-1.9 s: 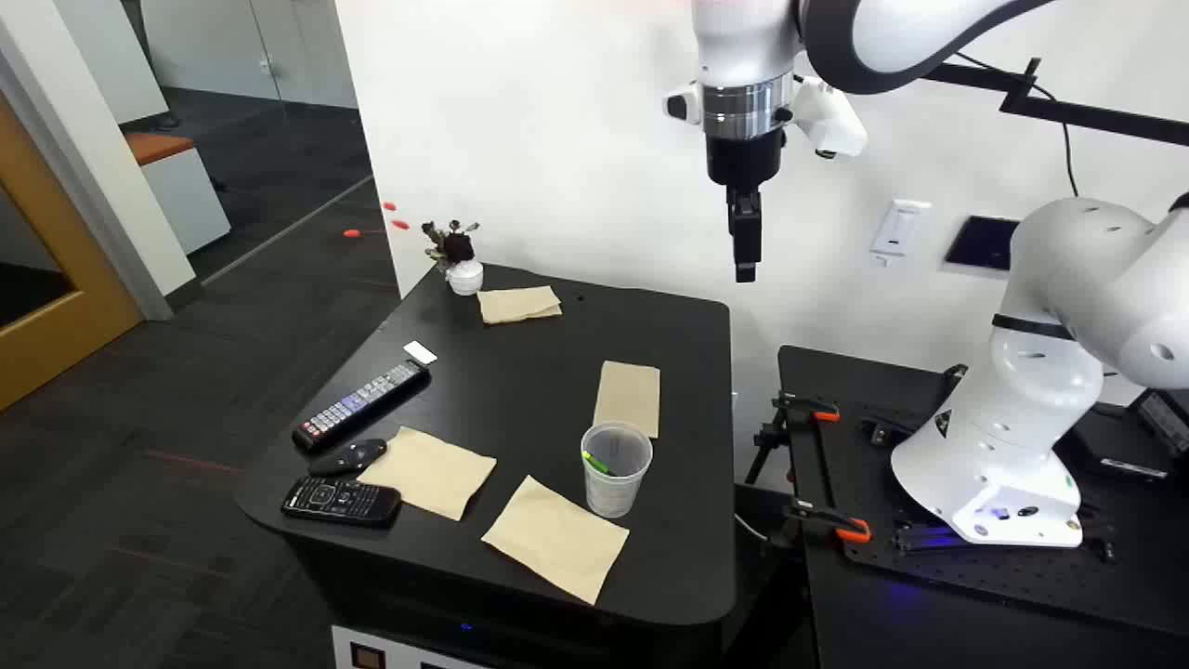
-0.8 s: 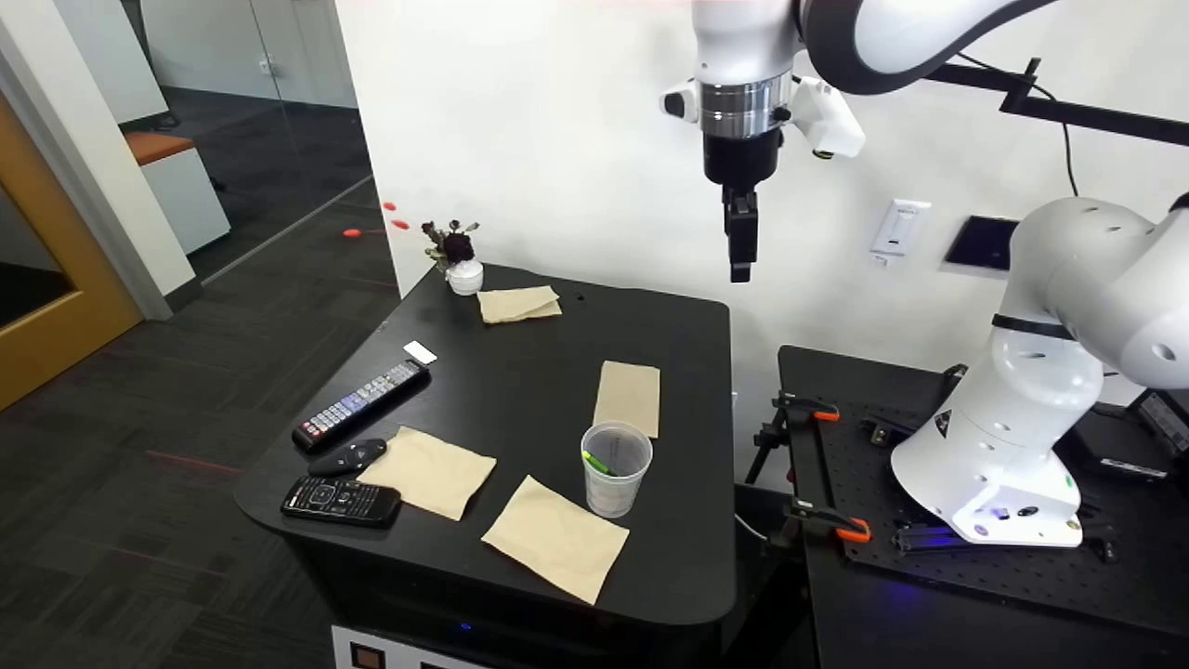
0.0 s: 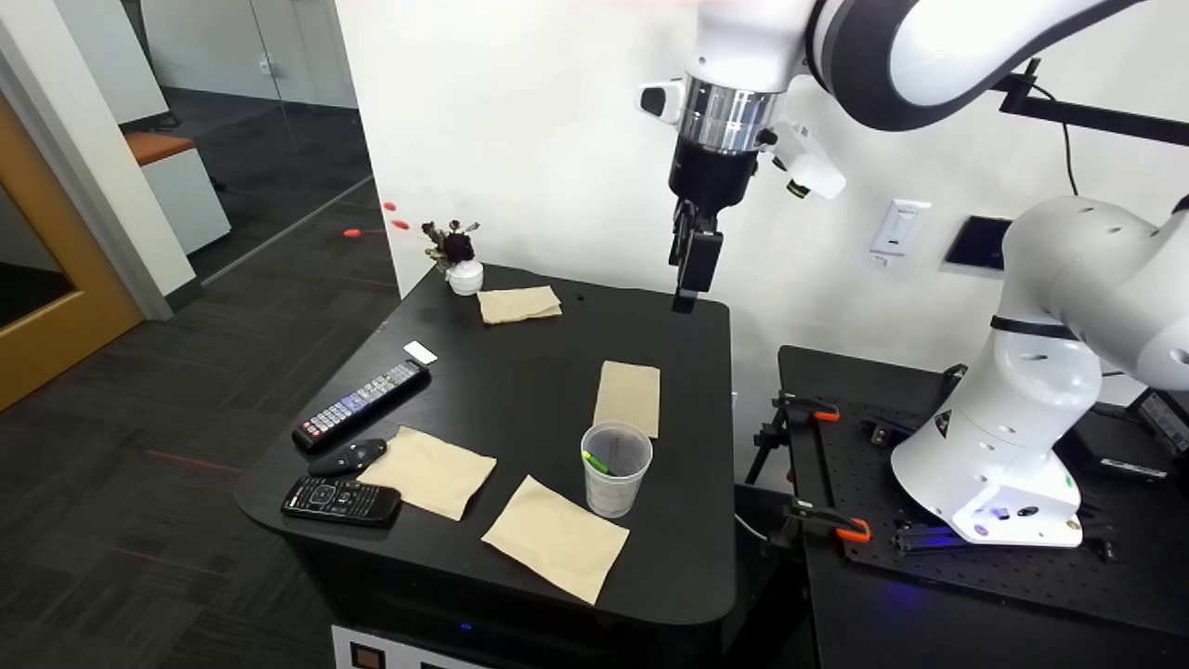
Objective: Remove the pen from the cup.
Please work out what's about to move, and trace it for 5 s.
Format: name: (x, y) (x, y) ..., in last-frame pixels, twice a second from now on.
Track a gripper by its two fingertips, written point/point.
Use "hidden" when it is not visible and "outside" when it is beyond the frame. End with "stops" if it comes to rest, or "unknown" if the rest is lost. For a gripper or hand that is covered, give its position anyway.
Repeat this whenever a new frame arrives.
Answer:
gripper: (674, 265)/(680, 308) (691, 311)/(702, 356) (700, 325)/(715, 373) (699, 332)/(714, 381) (673, 355)/(688, 406) (648, 371)/(660, 423) (648, 373)/(660, 426) (645, 384)/(657, 437) (641, 404)/(651, 451) (625, 414)/(636, 454) (607, 429)/(613, 456)

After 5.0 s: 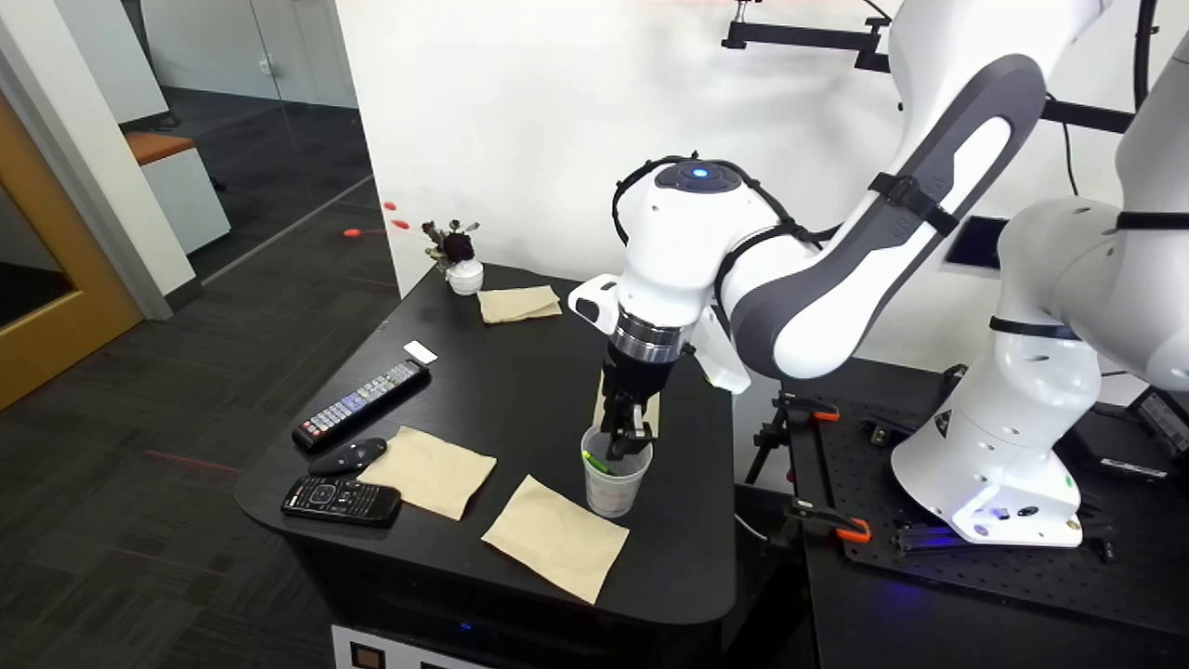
green and black pen: (607, 474) (607, 474) (607, 474) (607, 474) (599, 453) (588, 427) (577, 401) (585, 332) (597, 318) (580, 335) (555, 361)
gripper: (607, 429)/(613, 456) (605, 438)/(610, 461) (600, 444)/(605, 466) (597, 452)/(601, 472) (593, 458)/(595, 467) (583, 443)/(584, 452) (571, 397)/(572, 407) (576, 321)/(576, 329) (597, 303)/(596, 310) (578, 326)/(577, 333) (546, 353)/(546, 360)

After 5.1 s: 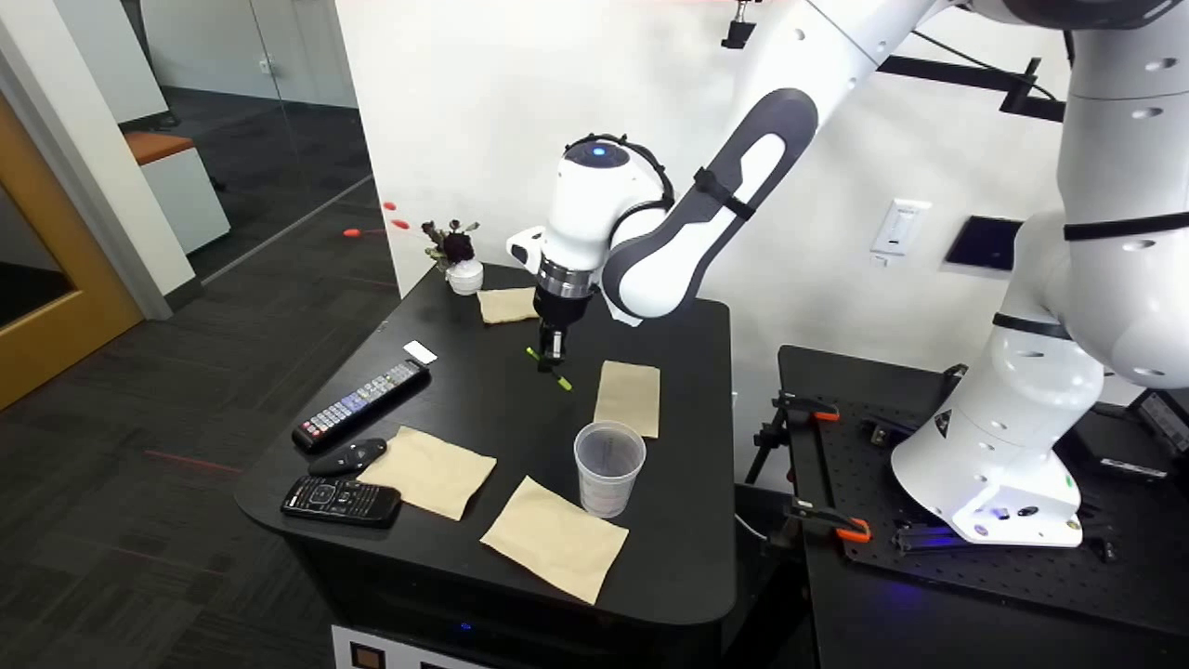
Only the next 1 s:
green and black pen: (548, 368) (554, 399) (559, 422)

